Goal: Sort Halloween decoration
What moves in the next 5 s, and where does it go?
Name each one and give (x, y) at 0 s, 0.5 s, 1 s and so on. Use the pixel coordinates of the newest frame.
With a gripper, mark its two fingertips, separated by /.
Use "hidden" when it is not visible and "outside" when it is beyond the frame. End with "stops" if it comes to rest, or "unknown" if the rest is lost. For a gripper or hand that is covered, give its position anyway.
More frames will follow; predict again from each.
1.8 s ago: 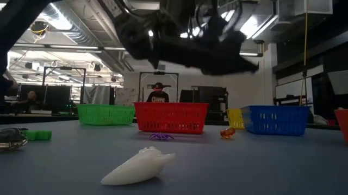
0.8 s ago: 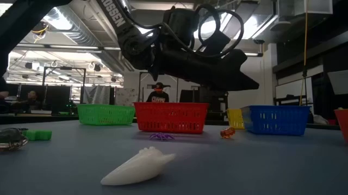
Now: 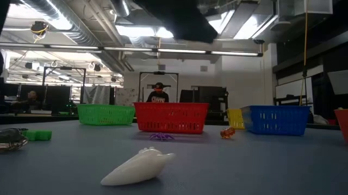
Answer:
translucent orange toy: (228, 133) (228, 133) (228, 133) (228, 133) (228, 133) (227, 133) (225, 133) (223, 133) (213, 129) (183, 66) (163, 11)
white plastic ghost: (138, 167) (138, 167) (138, 167) (138, 167) (138, 167) (134, 166) (128, 165) stops
robot's left gripper: (217, 42)/(220, 37) outside (97, 29)/(92, 20) (94, 40)/(89, 31) (94, 40)/(90, 31) (94, 40)/(90, 31) (94, 40)/(90, 31) (94, 40)/(90, 31) (94, 41)/(89, 31) (108, 13)/(100, 3) outside
robot's right gripper: outside outside (205, 47)/(204, 56) (216, 109)/(215, 107) (222, 125)/(223, 123) (221, 138)/(223, 135) (220, 138)/(222, 135) (221, 138)/(222, 137) (210, 130)/(212, 130) (176, 64)/(178, 75) (160, 1)/(159, 19)

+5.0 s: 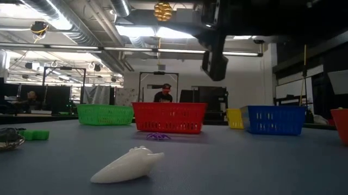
translucent orange toy: (163, 11) (154, 1) hidden hidden hidden hidden hidden hidden hidden hidden hidden
robot's left gripper: outside (150, 0)/outside outside outside outside outside outside outside (116, 29)/(116, 29) (93, 73)/(94, 73) (99, 85)/(101, 85)
robot's right gripper: (160, 1)/(159, 19) outside/(150, 3) outside outside/(144, 1) outside/(144, 1) outside/(144, 3) outside/(144, 13) outside/(150, 30) (155, 19)/(158, 55) (153, 22)/(157, 57) (153, 22)/(157, 57)

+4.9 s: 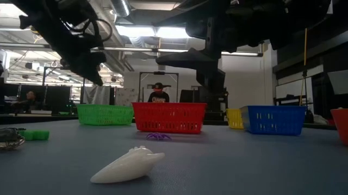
white plastic ghost: (128, 165) (128, 165) (128, 165) (128, 165) (128, 165) (128, 165) (128, 163) (128, 162) (128, 157) (127, 154) (119, 132)
robot's right gripper: (153, 22)/(157, 57) (153, 23)/(157, 57) outside/(155, 13) outside outside/(126, 25) (132, 122)/(129, 122) (117, 146)/(120, 138) (128, 163)/(126, 151) (127, 160)/(127, 152) (126, 155)/(125, 151) (121, 145)/(122, 142)

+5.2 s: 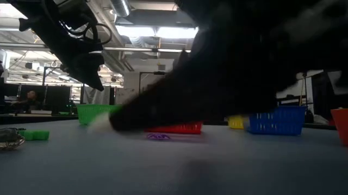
robot's right gripper: (116, 115)/(117, 117) outside outside (227, 65)/(226, 64) (237, 81)/(238, 81) (238, 83)/(238, 82) (237, 84)/(239, 82) (230, 82)/(232, 82) (194, 43)/(196, 52) (177, 26)/(178, 39) (162, 95)/(163, 99)

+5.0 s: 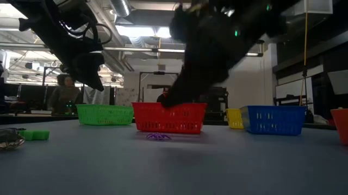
purple toy spider: (158, 136) hidden (156, 136) (149, 134) (147, 133) (141, 130) (137, 124) (135, 117) (133, 87) (133, 66) (136, 61)
robot's right gripper: (162, 95)/(163, 99) (149, 132)/(153, 130) (150, 133)/(154, 131) (152, 132)/(153, 131) (151, 132)/(153, 131) (143, 124)/(144, 124) (142, 117)/(143, 117) (141, 111)/(142, 111) (141, 101)/(142, 102) (142, 57)/(143, 59) (145, 61)/(146, 64)

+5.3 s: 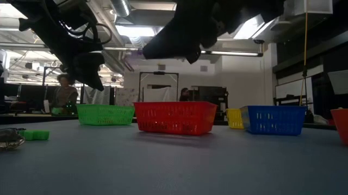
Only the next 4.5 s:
purple toy spider: (136, 53) (136, 35) hidden hidden hidden hidden (247, 45) (261, 81) hidden hidden
robot's left gripper: (97, 88)/(103, 89) (97, 88)/(103, 89) (97, 88)/(103, 89) (97, 89)/(103, 90) (98, 89)/(103, 90) (98, 89)/(103, 90) (98, 89)/(103, 90) (98, 89)/(103, 90) (110, 81)/(115, 80) (121, 50)/(114, 35)
robot's right gripper: (144, 50)/(145, 53) (145, 32)/(146, 35) outside outside outside (222, 3)/(221, 7) (253, 50)/(252, 52) (269, 93)/(268, 93) stops

